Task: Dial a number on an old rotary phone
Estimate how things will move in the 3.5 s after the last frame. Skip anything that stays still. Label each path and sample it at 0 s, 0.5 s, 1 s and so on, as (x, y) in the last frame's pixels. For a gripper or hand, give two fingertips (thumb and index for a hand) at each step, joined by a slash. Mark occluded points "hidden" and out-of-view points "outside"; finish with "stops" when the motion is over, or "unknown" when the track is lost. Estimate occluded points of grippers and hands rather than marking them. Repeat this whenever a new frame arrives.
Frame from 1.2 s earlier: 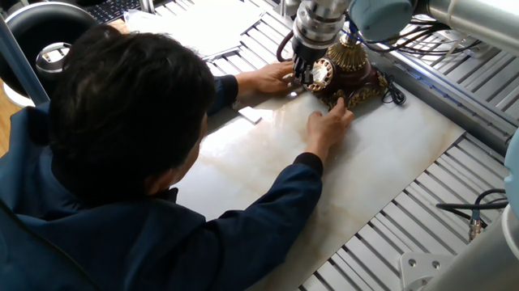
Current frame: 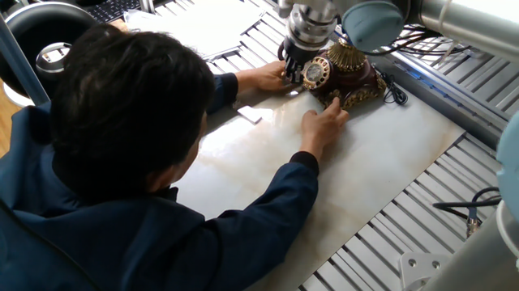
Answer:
wooden stick: (290, 76) (297, 75) (305, 74) (328, 70) (328, 76) (315, 91) (297, 113) (292, 120)
hand on the left: (289, 86)/(294, 65) (291, 86)/(295, 64) (292, 85)/(296, 62) (293, 80)/(305, 58) (268, 79)/(274, 65) (212, 122)/(212, 114) (135, 224)/(140, 217) (135, 224)/(142, 217)
hand on the right: (313, 112)/(337, 98) (313, 112)/(337, 98) (313, 112)/(337, 98) (314, 113)/(338, 98) (319, 118)/(344, 103) (277, 161)/(297, 151) (159, 261)/(168, 261) (161, 263)/(170, 259)
gripper: (284, 79)/(284, 79) (282, 78)/(282, 77) (292, 75)/(292, 74) (314, 74)/(314, 73) (310, 80)/(311, 80) (297, 82)/(298, 79) (307, 83)/(312, 72) (303, 83)/(304, 82)

